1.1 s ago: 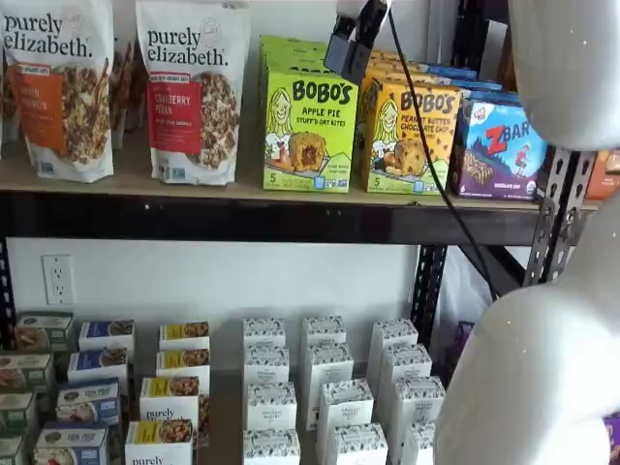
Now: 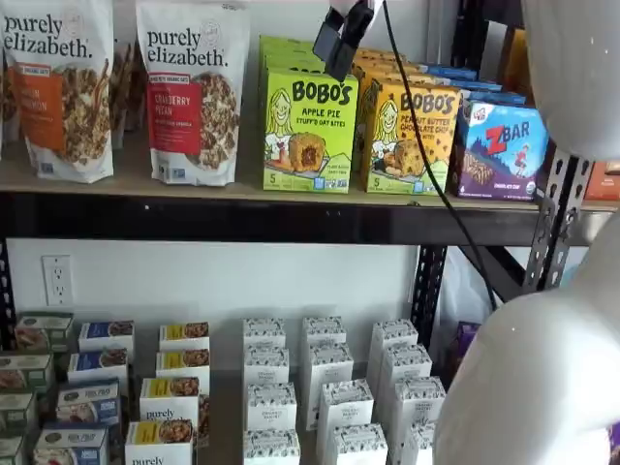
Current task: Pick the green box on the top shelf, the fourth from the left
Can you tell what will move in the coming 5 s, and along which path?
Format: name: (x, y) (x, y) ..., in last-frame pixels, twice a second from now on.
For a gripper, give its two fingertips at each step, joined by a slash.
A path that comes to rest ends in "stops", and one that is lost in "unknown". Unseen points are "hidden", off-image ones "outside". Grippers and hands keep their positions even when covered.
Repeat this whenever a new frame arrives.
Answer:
black two-finger gripper: (334, 78)/(321, 56) (333, 78)/(321, 56) (331, 79)/(321, 56) (334, 86)/(323, 62) (336, 93)/(325, 69) (337, 100)/(325, 75) (336, 106)/(325, 79) (334, 112)/(325, 84) (333, 113)/(325, 88) (332, 111)/(325, 92) (330, 109)/(324, 94)

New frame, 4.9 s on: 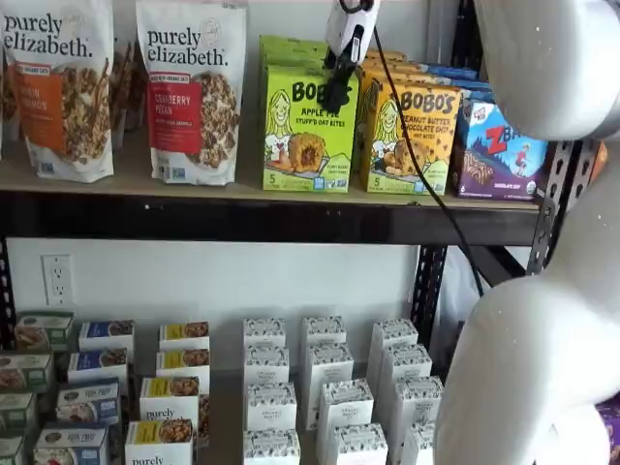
green Bobo's apple pie box: (309, 129) (308, 127) (307, 124) (308, 120) (313, 114) (326, 112) (342, 117) (354, 126) (361, 134) (370, 145) (377, 156)
black two-finger gripper: (330, 110)/(325, 95) (328, 107)/(323, 93) (327, 104)/(323, 91) (329, 99)/(324, 85) (334, 91)/(329, 78) (349, 88)/(343, 75) (365, 92)/(358, 79) (378, 100)/(370, 86) (385, 109)/(378, 95) (394, 120)/(386, 106) (402, 132)/(394, 117)

